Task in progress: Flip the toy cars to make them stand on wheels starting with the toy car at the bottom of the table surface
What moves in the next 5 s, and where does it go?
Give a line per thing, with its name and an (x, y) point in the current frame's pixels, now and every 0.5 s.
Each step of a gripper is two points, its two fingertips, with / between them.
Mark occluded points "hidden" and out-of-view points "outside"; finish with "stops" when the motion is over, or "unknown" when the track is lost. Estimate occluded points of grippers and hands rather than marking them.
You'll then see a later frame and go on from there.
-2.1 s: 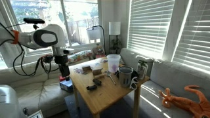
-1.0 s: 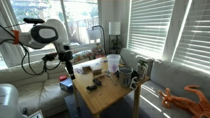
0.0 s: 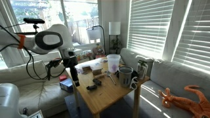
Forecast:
green toy car: (92, 88) (92, 88) (92, 88) (92, 88) (89, 87) (85, 87) (82, 85) (81, 84) (80, 84) hidden hidden
gripper: (78, 85)/(78, 81) (87, 87)/(86, 81) (89, 90)/(87, 83) (90, 92)/(88, 86) (88, 91)/(88, 88) (83, 89)/(83, 87) (77, 87)/(77, 83) (77, 88)/(78, 84) (75, 85)/(75, 81) (69, 84)/(71, 80) (69, 86)/(72, 82)

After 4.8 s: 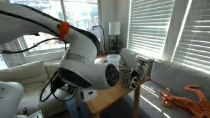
gripper: (68, 85)/(71, 81) (70, 87)/(74, 83) (71, 87)/(74, 83) (74, 87)/(78, 83) (80, 86)/(83, 83) (81, 86)/(85, 84) (84, 87)/(88, 85) (85, 89)/(89, 87) (88, 95)/(92, 93) (88, 97)/(94, 94) (87, 100)/(99, 94)

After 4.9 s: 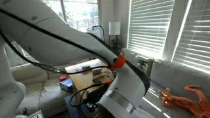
gripper: (88, 100)/(99, 94) (88, 100)/(101, 91) (93, 88)/(102, 78) (93, 85)/(102, 75) (93, 83)/(101, 74) (93, 82)/(100, 74) (93, 82)/(98, 77) (93, 83)/(97, 78) (92, 84)/(99, 77) (94, 83)/(98, 79) (94, 83)/(97, 80)

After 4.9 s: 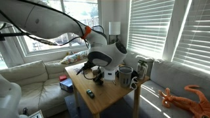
blue toy car: (99, 82) (97, 81) hidden hidden hidden hidden (98, 91) hidden hidden hidden hidden
gripper: (95, 83)/(98, 80) (91, 82)/(95, 79) (91, 84)/(95, 81) (90, 85)/(94, 82) (88, 89)/(94, 86) (92, 90)/(97, 86) (89, 92)/(95, 89) (92, 94)/(98, 91) (91, 94)/(97, 92) (91, 94)/(97, 92) (93, 97)/(99, 95)

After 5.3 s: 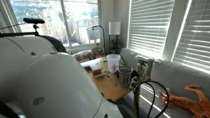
gripper: (94, 97)/(100, 95) (94, 98)/(100, 96) (96, 102)/(102, 100) (96, 95)/(102, 93) (96, 91)/(101, 89) (96, 94)/(102, 92) (97, 95)/(103, 93) (98, 104)/(104, 102) (102, 105)/(108, 103) (104, 104)/(110, 102) (105, 103)/(110, 101)

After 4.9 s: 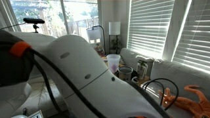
blue toy car: hidden (106, 99) (104, 98) (102, 96) stops
gripper: (105, 103)/(111, 101) (101, 101)/(107, 99) (100, 100)/(105, 98) (99, 98)/(104, 96) (98, 97)/(103, 94) (97, 97)/(102, 94) (96, 99)/(105, 94) (95, 99)/(107, 92) (93, 99)/(105, 88) (91, 84)/(99, 70) (91, 81)/(98, 68)

